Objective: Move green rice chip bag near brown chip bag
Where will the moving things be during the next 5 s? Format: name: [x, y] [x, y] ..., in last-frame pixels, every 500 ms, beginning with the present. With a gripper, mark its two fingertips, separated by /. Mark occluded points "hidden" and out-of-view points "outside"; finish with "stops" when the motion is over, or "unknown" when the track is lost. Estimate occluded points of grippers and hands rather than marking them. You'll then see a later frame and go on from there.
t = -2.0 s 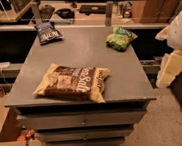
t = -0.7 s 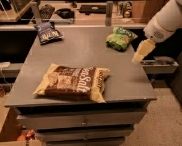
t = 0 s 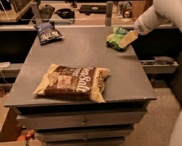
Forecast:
robot gripper: [121, 46]/[133, 26] [116, 45]/[127, 27] [111, 44]/[121, 29] [111, 44]/[118, 32] [111, 43]/[117, 34] stops

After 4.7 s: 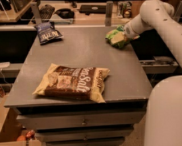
green rice chip bag: [120, 37] [120, 37] [120, 38] [120, 38] [121, 37] [119, 34] [114, 30] [112, 32] [104, 43] [97, 54] [96, 60]
robot gripper: [111, 43]/[117, 34] [111, 43]/[116, 33] [110, 42]/[116, 32] [110, 41]/[115, 32] [110, 41]/[114, 34] [110, 38]/[112, 33] [106, 34]/[109, 30] [105, 36]/[107, 33] [100, 48]/[101, 43] [96, 60]/[97, 55] [96, 69]/[97, 63]

